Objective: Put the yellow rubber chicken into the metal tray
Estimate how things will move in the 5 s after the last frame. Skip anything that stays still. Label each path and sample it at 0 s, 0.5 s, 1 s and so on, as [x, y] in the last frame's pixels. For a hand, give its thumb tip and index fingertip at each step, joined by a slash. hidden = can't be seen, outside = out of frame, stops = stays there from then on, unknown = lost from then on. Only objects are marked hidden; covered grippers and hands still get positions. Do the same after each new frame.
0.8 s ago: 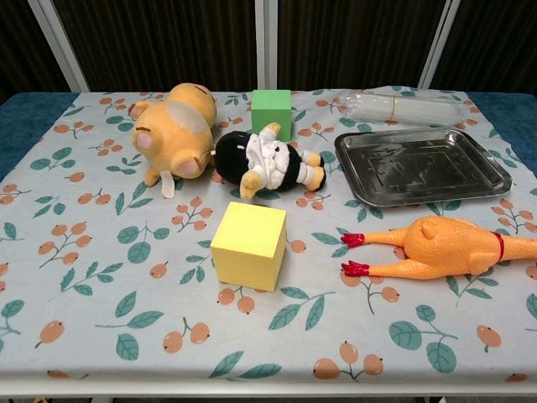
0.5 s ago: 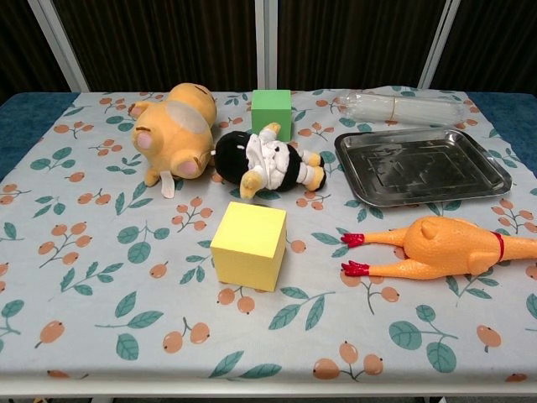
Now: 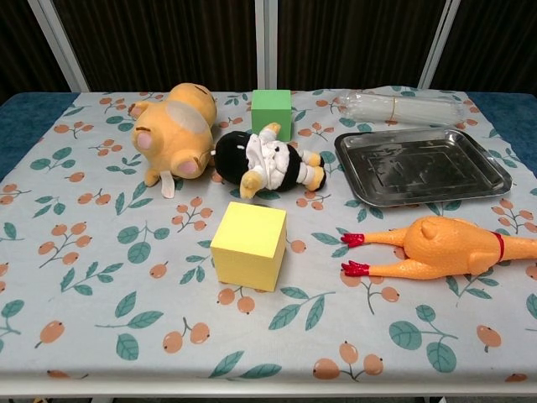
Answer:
yellow rubber chicken: [456, 248] [456, 248] [460, 248] [449, 200] [377, 101] [284, 53] [224, 38] [200, 38] [191, 43] [192, 45] [200, 37]
left robot hand: outside outside outside outside [41, 79]/[76, 45] [108, 60]/[149, 40] [158, 56]/[189, 32] [174, 60]/[185, 34] [178, 70]/[176, 46] [181, 72]/[174, 50] [181, 47]/[181, 42]
right robot hand: outside [535, 260]/[501, 223] [524, 262]/[505, 237] [516, 206]/[502, 182] [472, 44]/[445, 82] [371, 3]/[356, 24] outside [263, 0]/[273, 1] [253, 0]/[259, 8] [249, 0]/[256, 16] [267, 0]/[278, 5]

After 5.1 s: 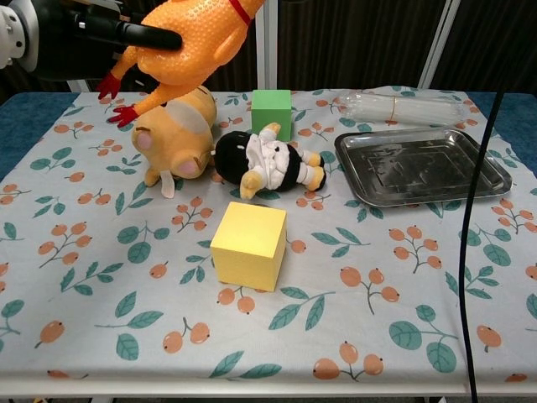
yellow rubber chicken: [202, 34] [202, 43] [199, 44] [194, 47] [206, 43] [250, 34] [365, 45] [443, 97] [436, 131] [445, 146] [449, 151]
metal tray: [422, 166] [422, 166] [422, 166] [422, 166] [422, 166] [422, 166] [422, 166] [422, 166] [423, 166] [430, 166] [433, 166]
left robot hand: [180, 41]/[182, 40] [186, 62]/[185, 39] [185, 65]/[180, 44] [179, 66]/[172, 49] [172, 64]/[180, 35] [153, 60]/[167, 26] [110, 66]/[116, 27] [81, 78]/[77, 32] [73, 76]/[66, 37] [67, 73]/[61, 36] [57, 66]/[48, 25]
right robot hand: [272, 0]/[284, 2] [264, 0]/[272, 4] [263, 0]/[270, 10] [218, 3]/[254, 29] [265, 1]/[284, 13] [334, 0]/[341, 4] [461, 17]/[452, 33] [527, 84]/[515, 87] [490, 145]/[484, 115] [496, 168]/[472, 109] [508, 159]/[529, 77]

